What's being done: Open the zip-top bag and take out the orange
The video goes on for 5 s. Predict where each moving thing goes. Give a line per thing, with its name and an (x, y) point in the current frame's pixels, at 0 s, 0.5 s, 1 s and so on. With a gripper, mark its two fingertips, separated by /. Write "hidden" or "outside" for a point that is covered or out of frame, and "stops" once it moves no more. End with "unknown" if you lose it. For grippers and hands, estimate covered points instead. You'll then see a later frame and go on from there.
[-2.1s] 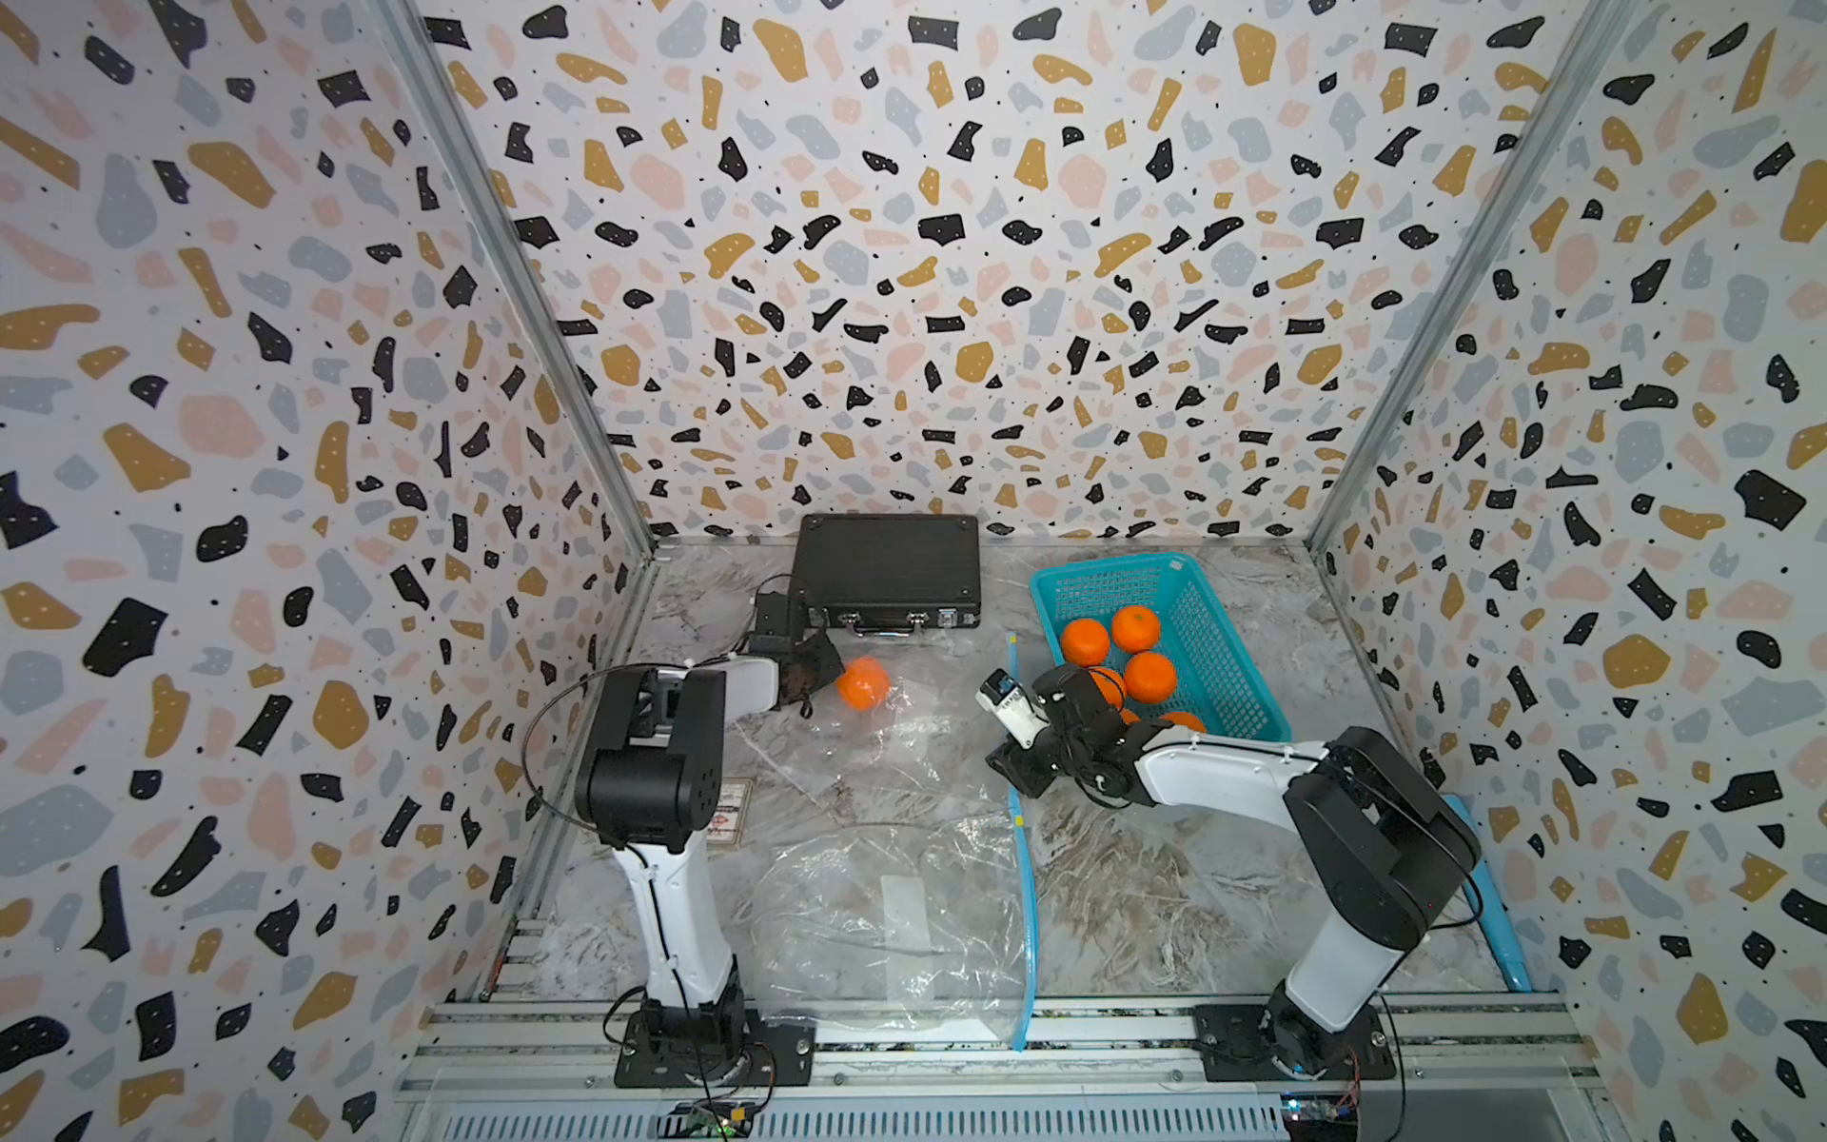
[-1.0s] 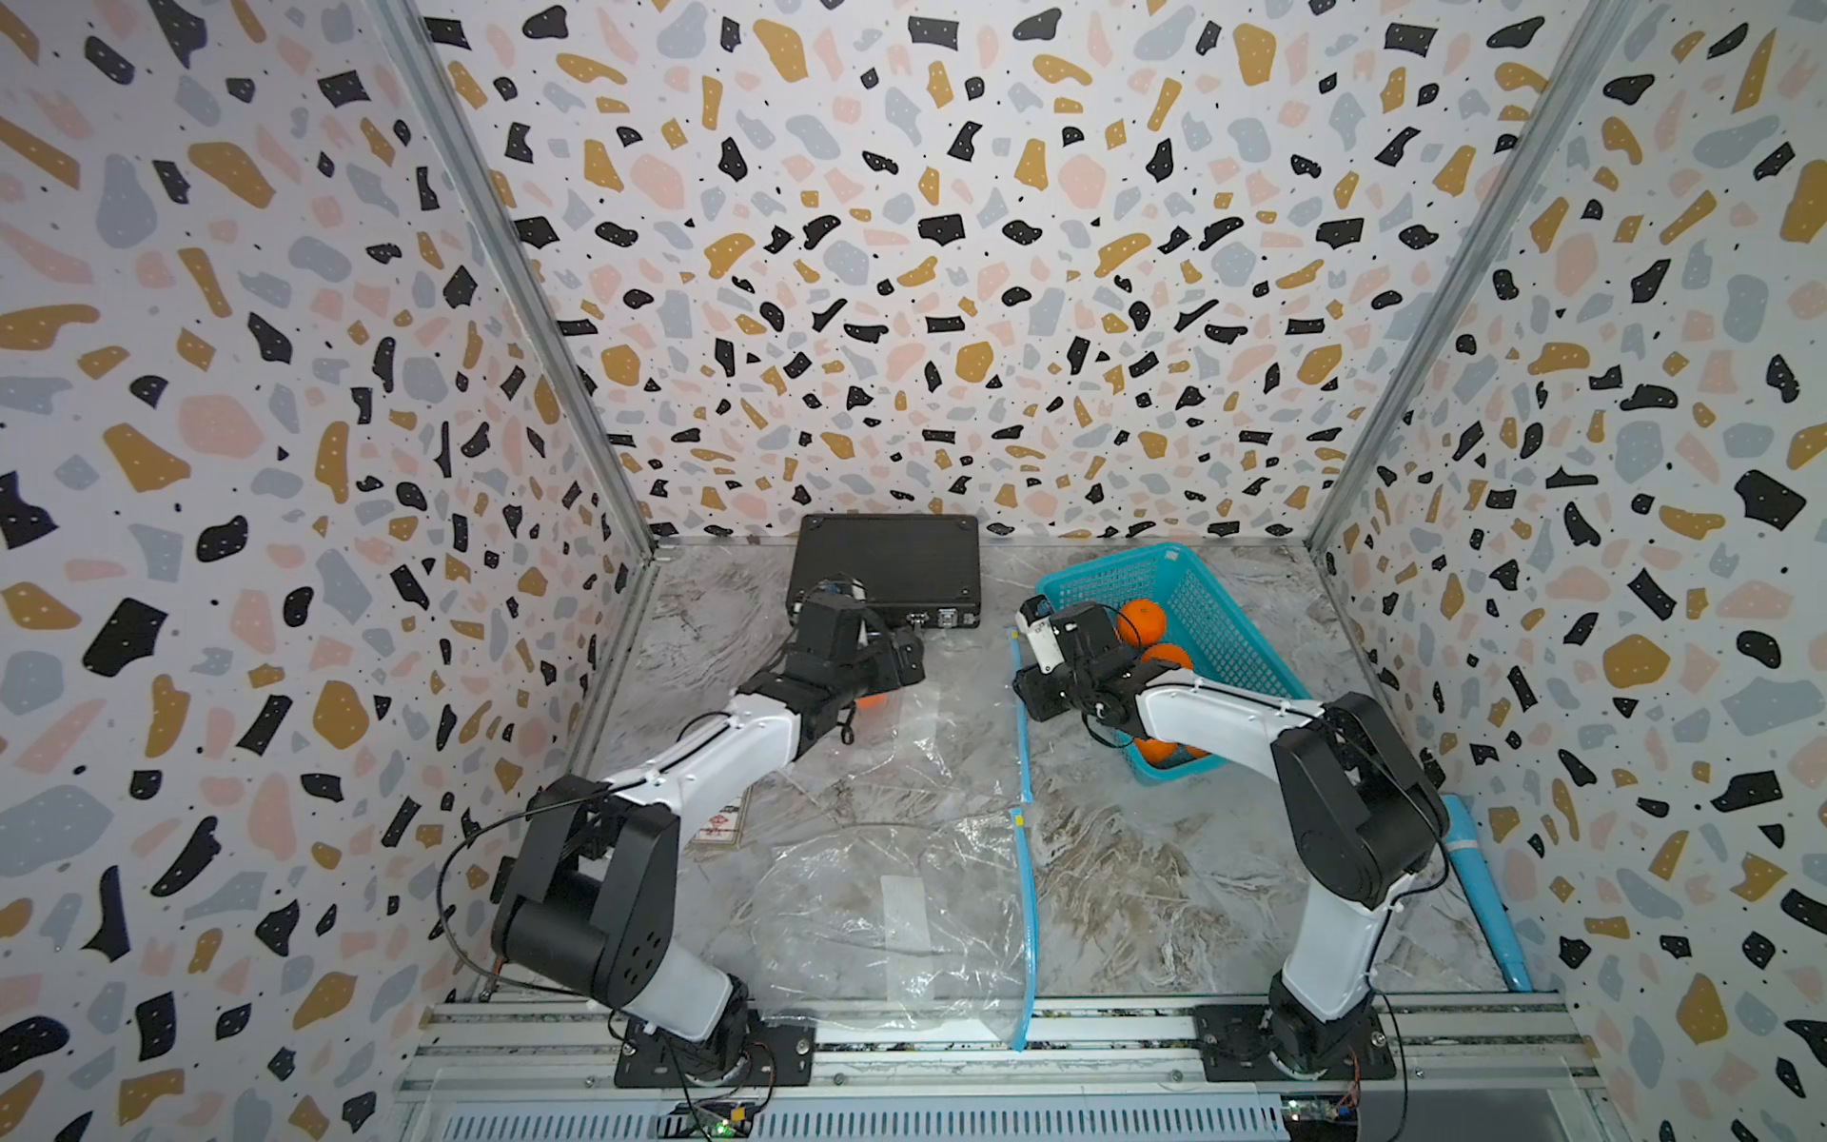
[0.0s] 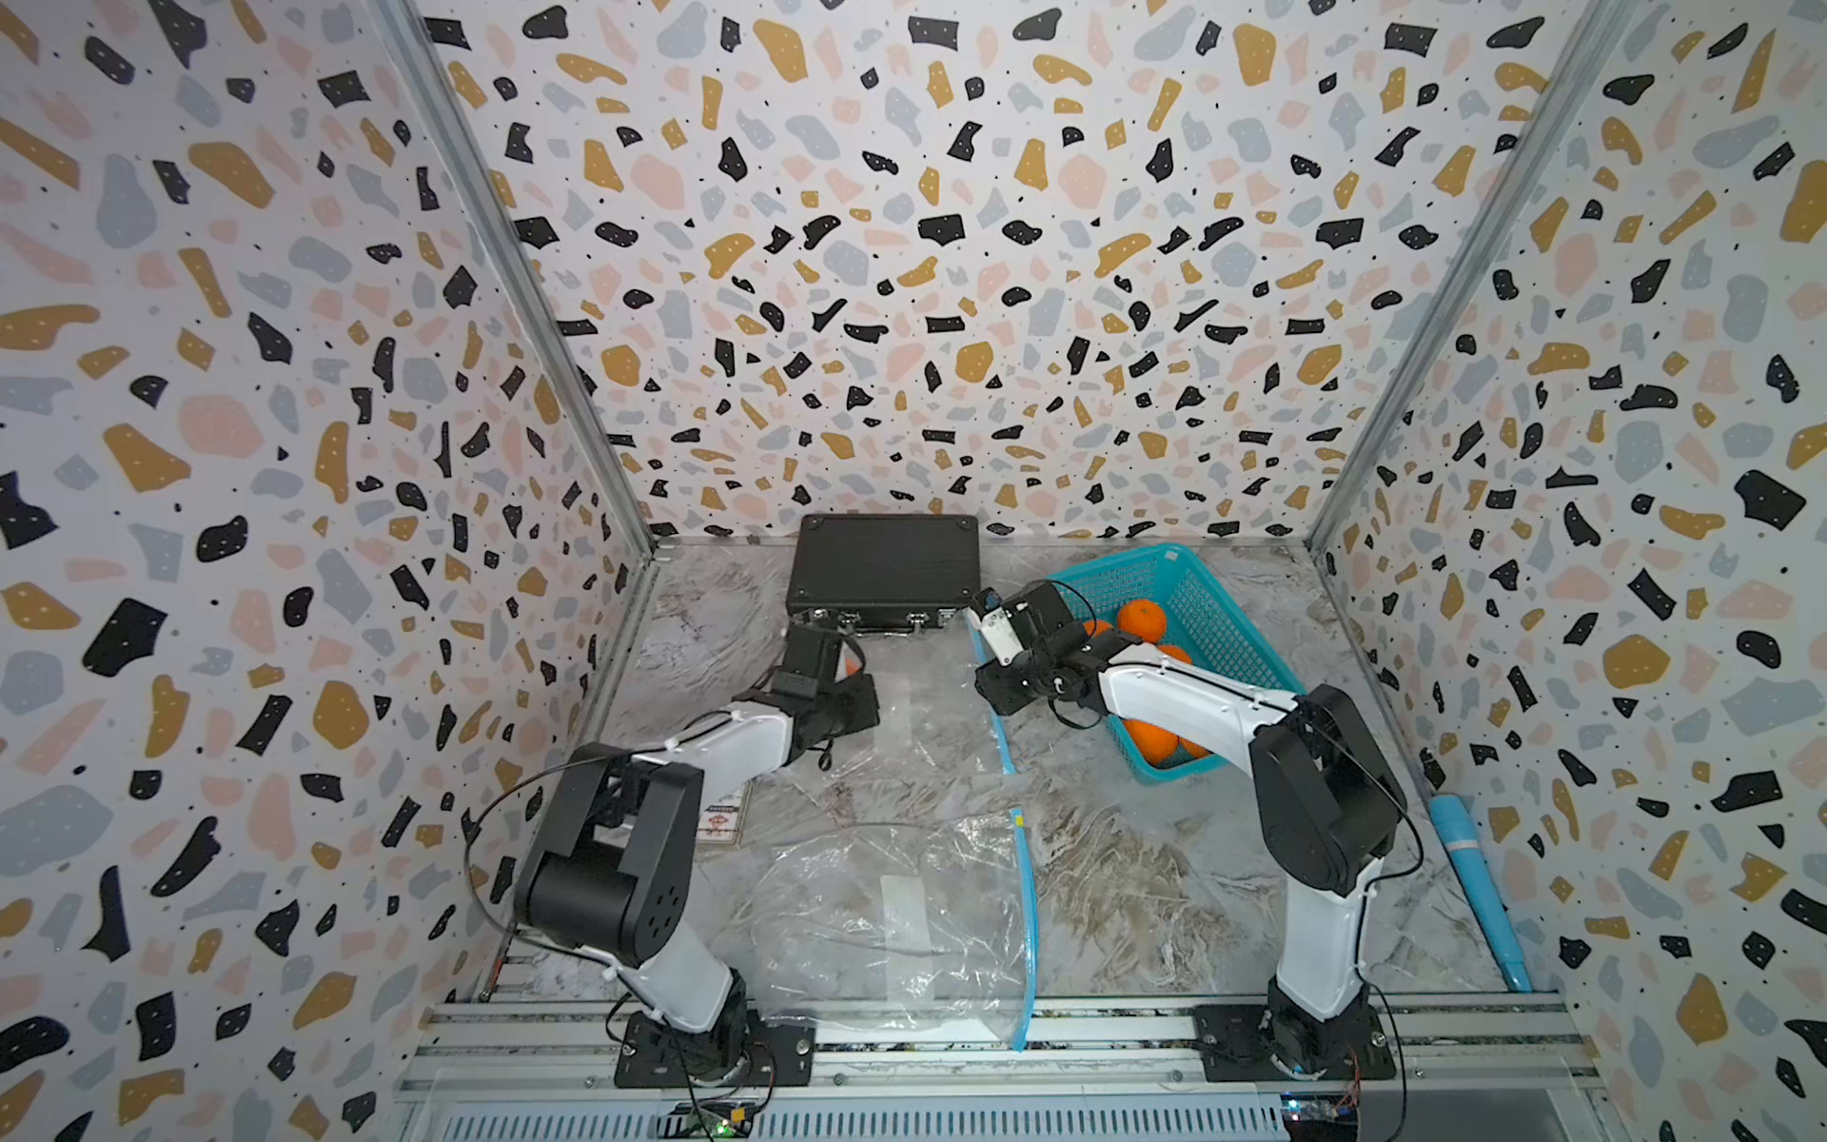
orange: (845, 668) (822, 688) (819, 697) (800, 692) (802, 689) (818, 688) (871, 686) (889, 690) (891, 695) (889, 678) (892, 672)
robot's left gripper: (868, 705)/(870, 705) (852, 715)/(853, 714) (856, 711)/(857, 710) (804, 717)/(857, 687) (764, 718)/(818, 682) (810, 697)/(826, 685) (854, 697)/(876, 682) (883, 709)/(904, 693) (859, 700)/(904, 671) (862, 684)/(891, 666) (879, 685)/(901, 667)
robot's right gripper: (981, 685)/(1009, 668) (981, 664)/(1002, 653) (952, 675)/(966, 667) (934, 689)/(945, 683) (919, 708)/(930, 701) (913, 703)/(924, 696) (911, 717)/(928, 704) (905, 715)/(932, 687) (900, 706)/(929, 677) (888, 699)/(918, 670) (882, 690)/(917, 667)

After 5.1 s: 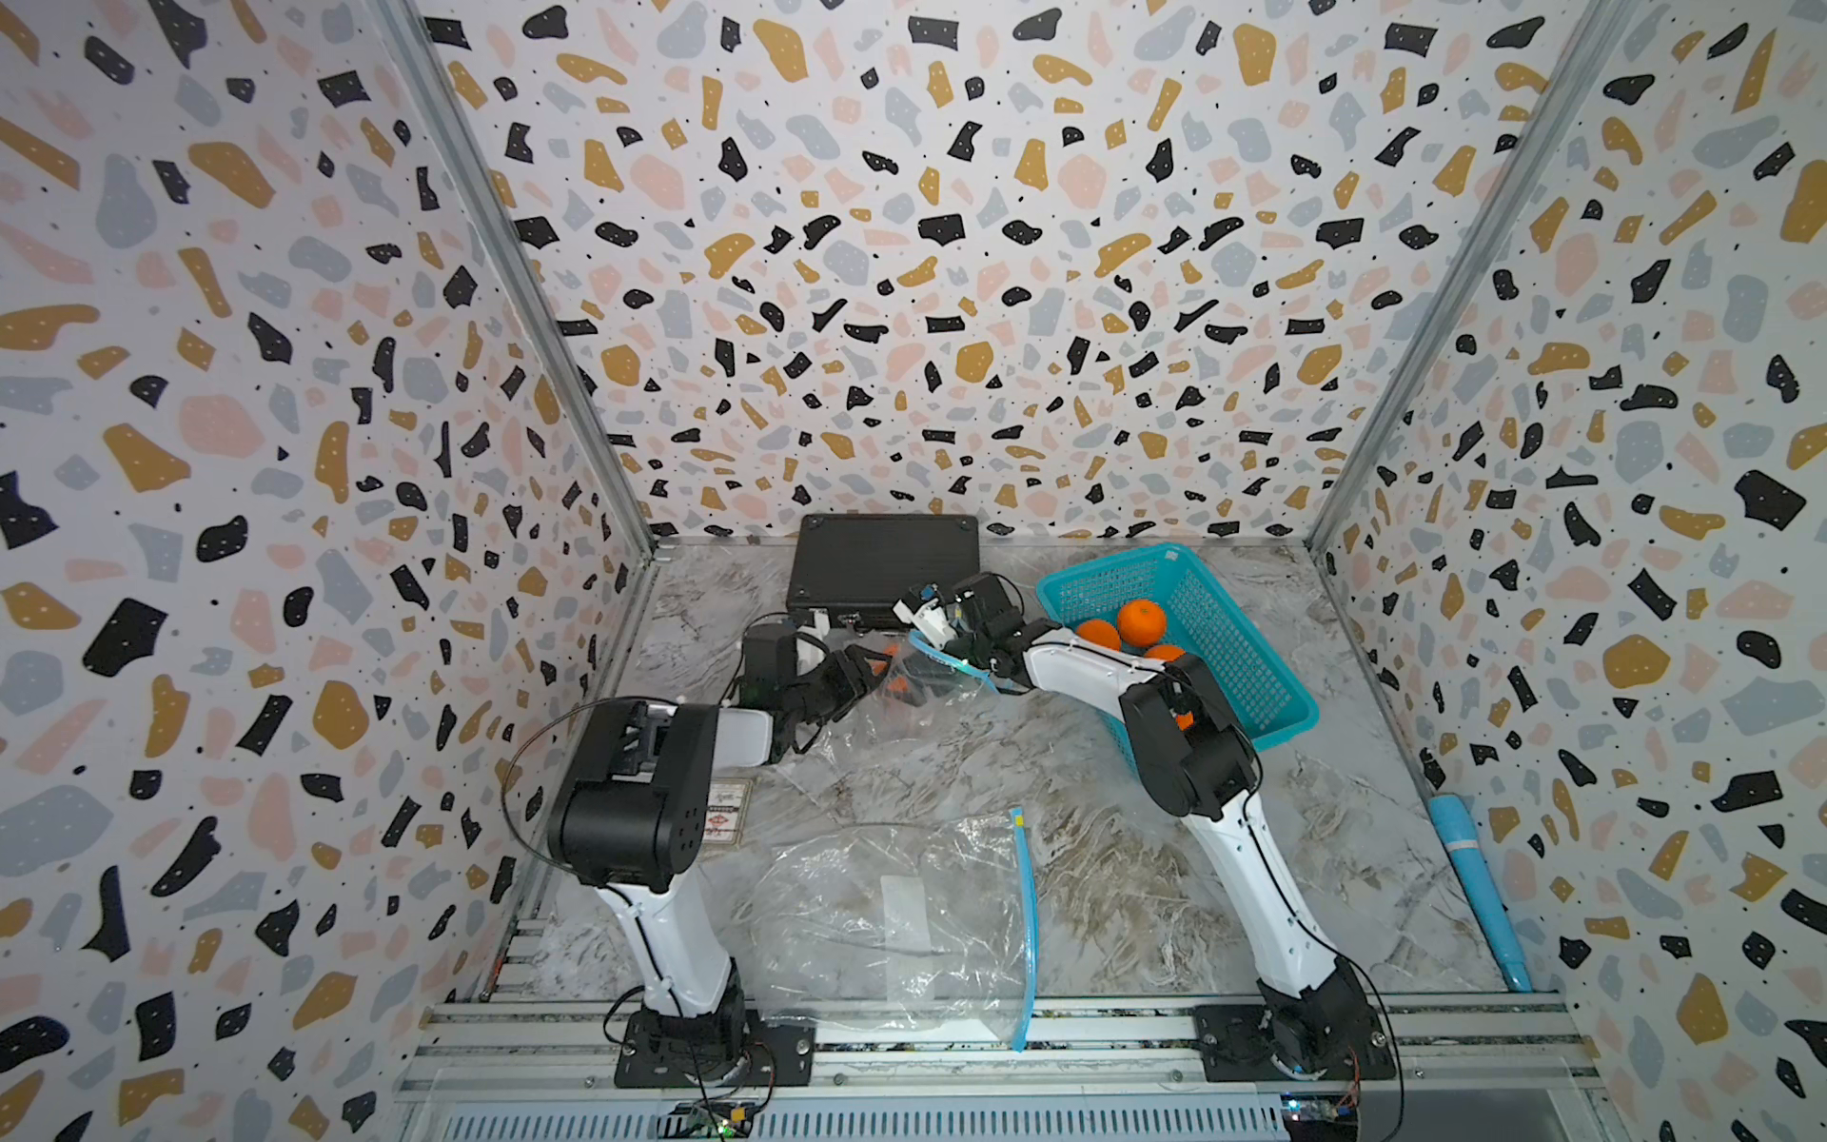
orange: (894, 674) (919, 687) (945, 690) (970, 688) (1006, 667) (1083, 593) (1142, 622) (1144, 621) (1132, 618) (1116, 617) (1115, 617)
robot's left gripper: (874, 683)/(898, 664) (880, 701)/(895, 688) (866, 702)/(876, 695) (853, 698)/(860, 693) (833, 690)/(862, 670) (854, 666)/(910, 642) (964, 673)/(1023, 665) (976, 668)/(1035, 661) (977, 674)/(1036, 666) (980, 674)/(1038, 667) (925, 652)/(987, 642)
robot's right gripper: (881, 686)/(916, 664) (903, 696)/(929, 680) (932, 721)/(961, 703) (965, 713)/(996, 696) (990, 698)/(1026, 683) (1070, 597)/(1111, 595) (1135, 614)/(1179, 617) (1102, 595)/(1142, 599) (1089, 616)/(1128, 620) (1089, 618)/(1138, 622) (1091, 605)/(1149, 609)

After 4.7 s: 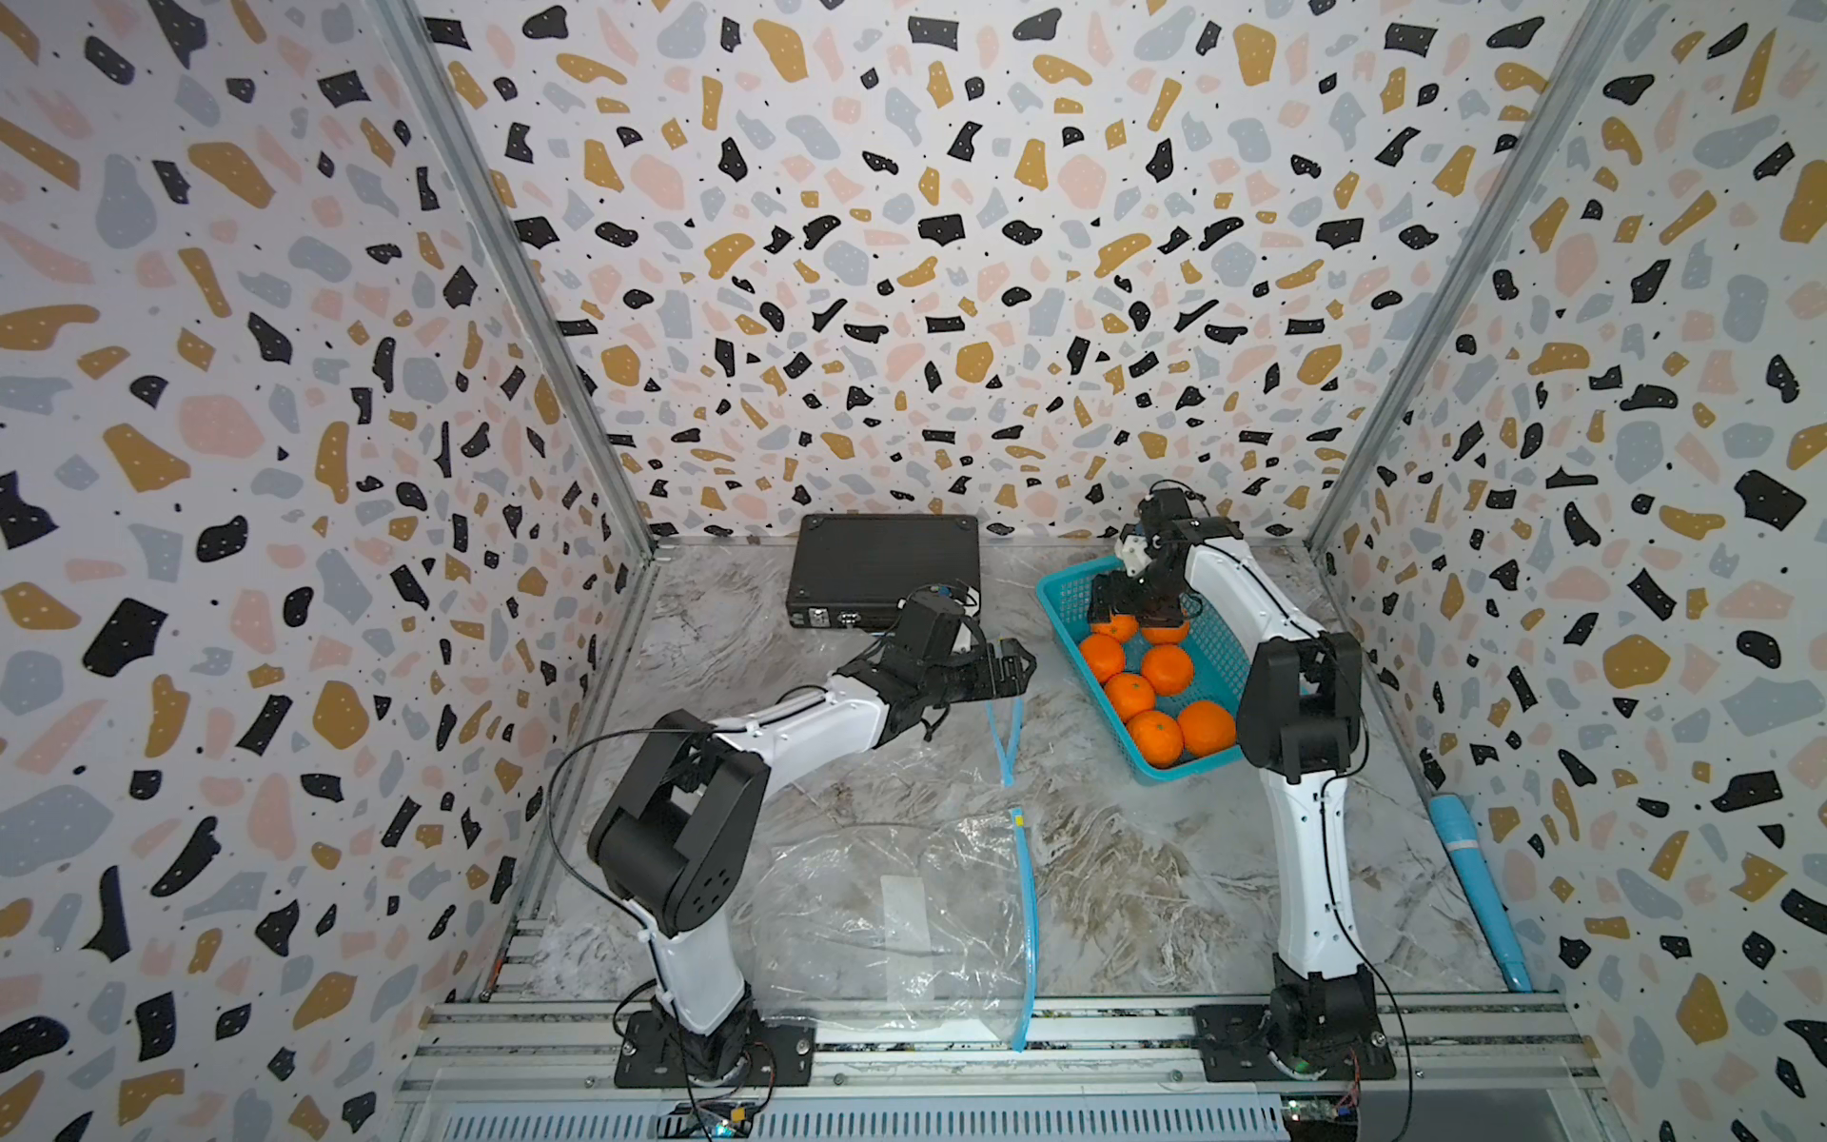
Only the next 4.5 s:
orange: (1116, 617) (1114, 617) (1113, 617) (1108, 617) (1084, 621) (1070, 625) stops
teal plastic basket: (1173, 657) (1173, 657) (1172, 657) (1166, 657) (1148, 657) (1136, 657) stops
robot's left gripper: (978, 671)/(1037, 664) (844, 632)/(913, 616) (722, 729)/(802, 713) (694, 723)/(775, 708) (689, 735)/(763, 722) (711, 712)/(784, 705) stops
robot's right gripper: (1088, 618)/(1137, 623) (1114, 587)/(1178, 588) (1195, 707)/(1273, 704) (1251, 698)/(1327, 714) (1225, 679)/(1296, 688) (1221, 671)/(1292, 678) (1220, 671)/(1291, 677) (1213, 675)/(1283, 678) (1215, 670)/(1286, 675) (1215, 686)/(1288, 686)

